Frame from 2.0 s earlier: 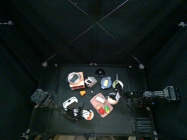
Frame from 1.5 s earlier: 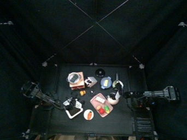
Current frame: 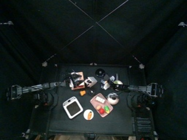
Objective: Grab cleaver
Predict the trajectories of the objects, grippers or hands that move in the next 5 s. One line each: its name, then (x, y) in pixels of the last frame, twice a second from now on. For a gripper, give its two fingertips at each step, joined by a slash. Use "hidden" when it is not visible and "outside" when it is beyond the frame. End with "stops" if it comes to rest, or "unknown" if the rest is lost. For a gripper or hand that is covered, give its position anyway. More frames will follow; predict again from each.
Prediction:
left gripper: (82, 76)/(84, 82) (85, 79)/(86, 85) (86, 83)/(86, 89) (88, 83)/(87, 89) (90, 82)/(89, 89) (92, 82)/(90, 89) (92, 82)/(91, 89) (92, 83)/(92, 90) (91, 85)/(93, 92) (90, 88)/(91, 94) (86, 90)/(86, 97)

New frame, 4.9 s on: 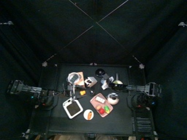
left gripper: (86, 89)/(86, 96) (85, 95)/(86, 101) (87, 97)/(86, 103) (87, 90)/(87, 96) (87, 85)/(87, 91) (84, 88)/(84, 91) (82, 90)/(81, 91) (79, 93)/(79, 94) (77, 91)/(77, 93) (75, 90)/(75, 92) (73, 86)/(73, 88)
right gripper: (100, 82)/(101, 85) (98, 82)/(99, 85) (98, 82)/(99, 85) (98, 82)/(99, 85) (97, 82)/(98, 85) (96, 81)/(97, 84) (95, 81)/(96, 83) stops

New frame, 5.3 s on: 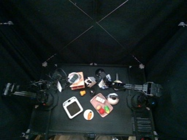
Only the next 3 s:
left gripper: (72, 83)/(72, 84) (72, 80)/(72, 82) (75, 79)/(75, 81) (79, 79)/(79, 80) (84, 79)/(85, 81) (88, 80)/(88, 82) (90, 81)/(90, 83)

